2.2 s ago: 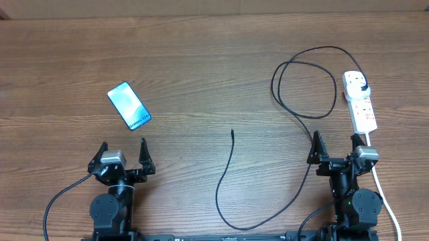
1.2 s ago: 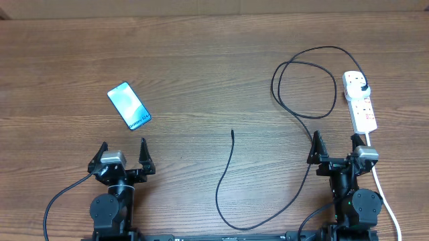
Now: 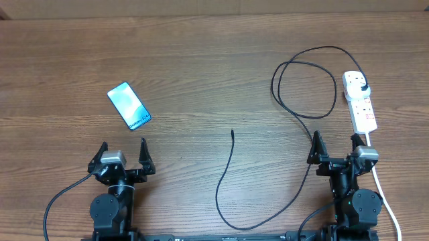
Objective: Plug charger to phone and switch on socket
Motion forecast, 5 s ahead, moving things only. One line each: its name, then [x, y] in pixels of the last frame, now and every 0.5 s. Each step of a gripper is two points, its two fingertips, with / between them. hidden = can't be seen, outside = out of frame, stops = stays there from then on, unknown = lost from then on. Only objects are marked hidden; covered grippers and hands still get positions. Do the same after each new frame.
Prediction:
robot's left gripper: [108, 144]/[143, 140] [108, 144]/[143, 140] [108, 144]/[143, 140] [108, 144]/[143, 140] [109, 144]/[144, 141] [105, 147]/[142, 143] [103, 146]/[140, 142] [101, 132]/[139, 128] [99, 117]/[137, 113] [100, 110]/[138, 105] [103, 114]/[140, 110]

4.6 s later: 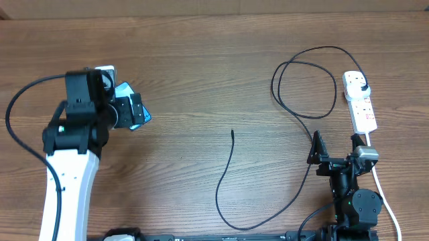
robot's left gripper: [100, 109]/[138, 105] [104, 117]/[140, 112] [106, 120]/[142, 117] [117, 125]/[151, 122] [115, 129]/[149, 117] [105, 121]/[136, 101] [110, 119]/[139, 99] [110, 118]/[139, 99] [110, 107]/[134, 91] [116, 113]/[142, 96] [117, 111]/[143, 94]

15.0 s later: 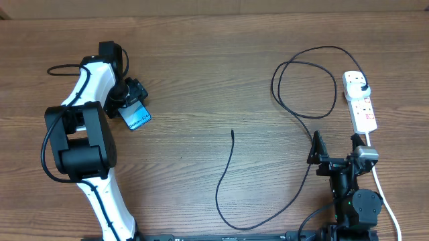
blue-screen smartphone: [129, 106] [129, 106] [129, 106] [129, 106] [129, 106] [129, 106] [129, 106] [129, 106] [128, 104] [128, 95] [146, 74]
robot's left gripper: [119, 115]/[141, 101] [120, 115]/[140, 101] [120, 114]/[140, 101] [121, 114]/[140, 102] [121, 114]/[139, 102] [121, 114]/[139, 102] [121, 114]/[139, 102] [121, 114]/[139, 102] [121, 114]/[139, 102] [116, 100]/[135, 88] [144, 78]/[158, 61]

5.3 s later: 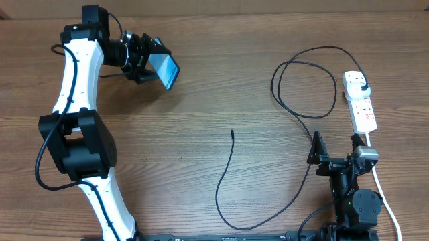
blue-screen smartphone: [163, 64] [175, 59] [176, 57] stops
robot's left gripper: [162, 72]/[170, 51] [176, 67]/[175, 40] [177, 64]/[175, 36] stops

